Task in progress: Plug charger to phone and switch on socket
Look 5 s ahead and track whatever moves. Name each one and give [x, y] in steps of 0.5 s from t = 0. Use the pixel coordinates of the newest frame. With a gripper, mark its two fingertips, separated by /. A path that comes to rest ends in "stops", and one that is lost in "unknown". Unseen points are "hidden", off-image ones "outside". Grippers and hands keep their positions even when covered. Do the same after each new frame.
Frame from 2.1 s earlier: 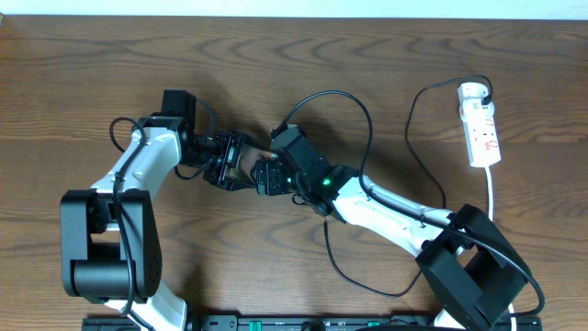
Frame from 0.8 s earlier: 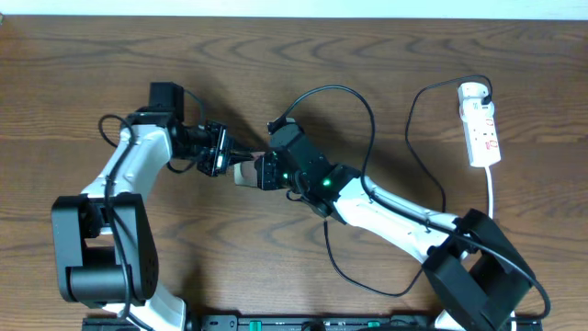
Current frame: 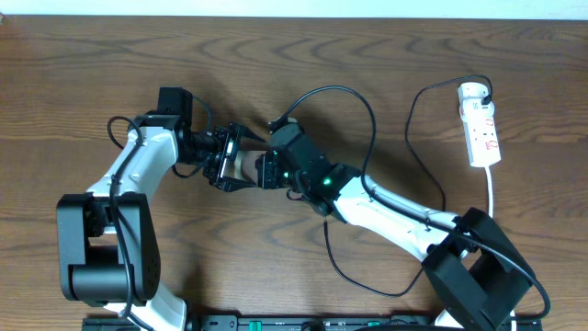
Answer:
Galaxy smartphone: [259, 168] [294, 139] [310, 101] [299, 80] [284, 79] [272, 75] [262, 69] [260, 68] [260, 68] [249, 66] [211, 66]
robot's left gripper: [254, 180]/[264, 141] [241, 171]/[247, 131] [236, 153]/[243, 116] [234, 89]/[246, 57] [237, 70]/[244, 37] [246, 65]/[251, 31] [246, 62]/[250, 31] [247, 51]/[248, 43] [248, 48]/[248, 47] [245, 48]/[245, 47] [169, 45]/[169, 44]
robot's right gripper: [259, 164]/[260, 164] [294, 131]/[295, 131] [322, 92]/[323, 93] [316, 78]/[316, 79] [300, 75]/[300, 75] [287, 71]/[287, 72] [270, 69]/[270, 70] [270, 68]/[270, 69] [270, 68]/[270, 69] [273, 50]/[266, 86] [275, 53]/[272, 83]

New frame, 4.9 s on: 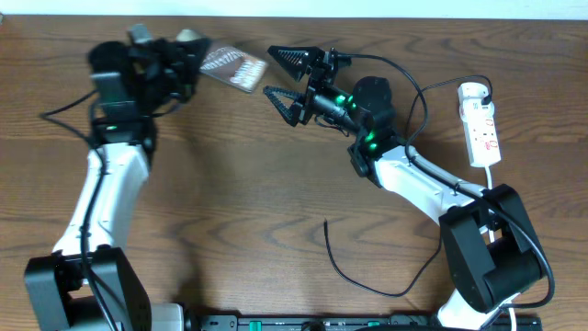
Galaxy smartphone: [220, 62] [183, 80] [177, 88] [177, 91] stops
robot's left gripper: [200, 43]/[200, 42] [162, 58]/[162, 57] [171, 65]/[170, 64] [172, 67]/[172, 66] stops
robot's right gripper: [272, 52]/[267, 87] [276, 80]/[288, 109] [309, 98]/[350, 117] [308, 179]/[355, 181] [312, 229]/[356, 230] [306, 237]/[346, 239] [307, 242]/[346, 244] [310, 234]/[341, 238] [322, 234]/[333, 236] [328, 235]/[328, 235] [325, 213]/[325, 213]

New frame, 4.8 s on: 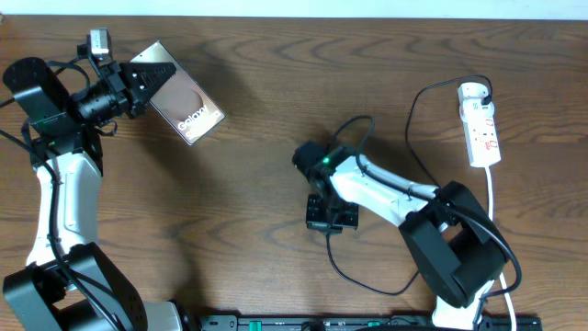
Galaxy smartphone: [177, 93] [178, 97] [183, 101] [198, 103] [206, 103] [205, 102] stops
black charger cable: [437, 186] [424, 177] [411, 169] [401, 165] [395, 163] [394, 163] [391, 162] stops
robot's left gripper: [173, 68]/[173, 68] [176, 73]/[176, 73] [187, 75]/[187, 75] [207, 78]/[207, 78] [207, 78]/[207, 78] [206, 76]/[206, 75] stops
robot's right gripper: [327, 233]/[327, 233] [294, 153]/[294, 153] [259, 179]/[259, 179] [247, 179]/[247, 179] [242, 161]/[242, 161] [241, 161]/[241, 161] [238, 168]/[238, 168] [236, 170]/[236, 170] [235, 167]/[235, 167] [236, 162]/[236, 162] [237, 162]/[237, 162]

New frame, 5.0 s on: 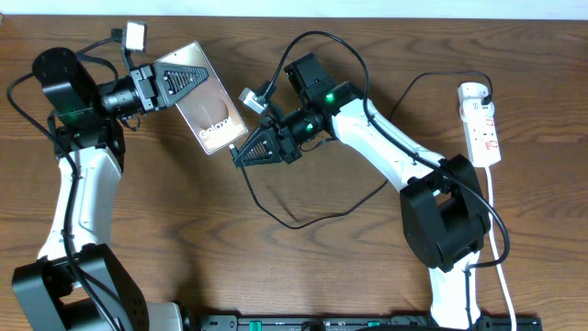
Galaxy smartphone: [202, 98] [202, 98] [203, 99] [200, 99] [201, 103] [206, 106] [210, 107] stops
robot's left gripper: [205, 73]/[205, 73] [205, 73]/[205, 73] [206, 74]/[206, 74] [203, 74]/[203, 74] [203, 78]/[203, 78] [209, 81]/[209, 81] [212, 82]/[212, 81] [212, 82]/[212, 82] [213, 82]/[213, 82] stops
robot's right gripper: [237, 162]/[237, 162] [237, 162]/[237, 162] [233, 166]/[233, 166] [234, 167]/[234, 167] [240, 176]/[240, 176] [240, 174]/[240, 174] [240, 174]/[240, 174] [241, 170]/[241, 170] [243, 168]/[243, 168] stops

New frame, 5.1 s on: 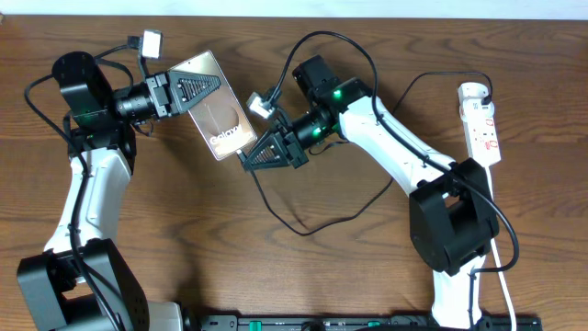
Galaxy smartphone: [214, 106] [212, 103] [210, 100] [212, 102] [212, 105] [185, 103] [166, 122] [195, 170] [207, 199] [207, 206] [207, 207]
black charger cable: [392, 163] [392, 162] [392, 161] [392, 161] [392, 161] [385, 157] [383, 163] [397, 186] [406, 193] stops
robot's left gripper: [218, 81]/[218, 81] [219, 81]/[219, 81] [214, 76]/[214, 76] [213, 75]/[214, 75] [220, 81]/[220, 81] [175, 76]/[175, 76] [157, 88]/[157, 87] [194, 153]/[195, 152] [194, 186]/[194, 185] [196, 194]/[196, 193] [194, 196]/[197, 188]
robot's right gripper: [245, 164]/[245, 164] [246, 163]/[246, 163] [241, 154]/[241, 154] [240, 153]/[240, 153] [244, 159]/[235, 144] [252, 143]/[253, 131] [293, 133]/[328, 134] [355, 98]/[407, 101] [366, 110]/[419, 114] stops

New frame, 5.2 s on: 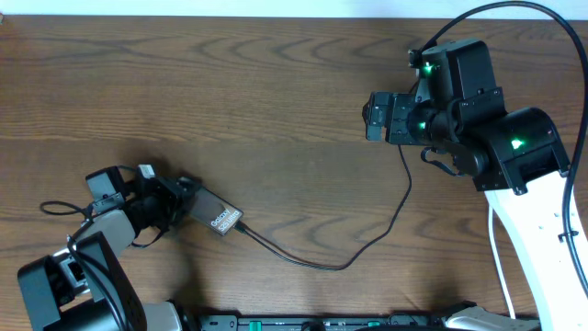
robot's left gripper: [193, 197]/[198, 185] [192, 200]/[201, 175] [192, 208]/[201, 178] [186, 218]/[197, 185] [183, 227]/[196, 192] [176, 227]/[191, 192] [115, 141]/[149, 116] [173, 104]/[214, 97] [181, 103]/[223, 96] [183, 104]/[224, 98] [186, 107]/[226, 100]
robot's right gripper: [366, 111]/[420, 115] [367, 112]/[420, 116] [367, 112]/[420, 116] [367, 113]/[420, 116] [367, 113]/[420, 117] [367, 113]/[421, 116] [376, 102]/[431, 107] [481, 82]/[524, 101] [485, 106]/[516, 113] [486, 105]/[519, 108] [474, 112]/[503, 116]

